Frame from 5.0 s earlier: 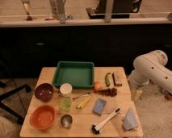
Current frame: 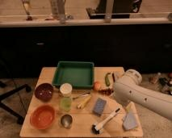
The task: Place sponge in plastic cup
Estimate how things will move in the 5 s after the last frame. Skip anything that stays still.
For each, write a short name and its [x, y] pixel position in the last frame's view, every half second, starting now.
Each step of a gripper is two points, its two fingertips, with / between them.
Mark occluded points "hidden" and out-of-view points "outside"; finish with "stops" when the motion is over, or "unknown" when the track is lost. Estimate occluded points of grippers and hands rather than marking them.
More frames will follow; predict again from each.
robot's right gripper: [127, 112]/[109, 98] [123, 112]/[105, 99] [121, 112]/[103, 101] [119, 112]/[100, 102] [117, 112]/[98, 103] [115, 113]/[97, 106] [113, 114]/[95, 107] [113, 115]/[95, 109] [113, 115]/[94, 108] [111, 114]/[92, 107] [109, 111]/[91, 104]

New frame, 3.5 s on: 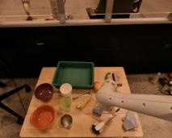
robot's right gripper: [113, 115]/[95, 109] [113, 115]/[94, 108] [111, 114]/[92, 107] [109, 111]/[91, 104] [108, 110]/[90, 102] [106, 109]/[90, 100] [106, 109]/[90, 101] [106, 110]/[90, 101] [107, 111]/[91, 103] stops

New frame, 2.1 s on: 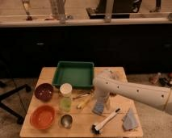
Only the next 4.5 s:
robot's right gripper: [107, 109]/[90, 101] [106, 109]/[90, 100] [106, 109]/[90, 101] [106, 110]/[91, 102] [107, 111]/[91, 103] [107, 112]/[92, 103] [108, 112]/[92, 103] [108, 113]/[93, 104] [108, 113]/[94, 104] [105, 112]/[97, 107]

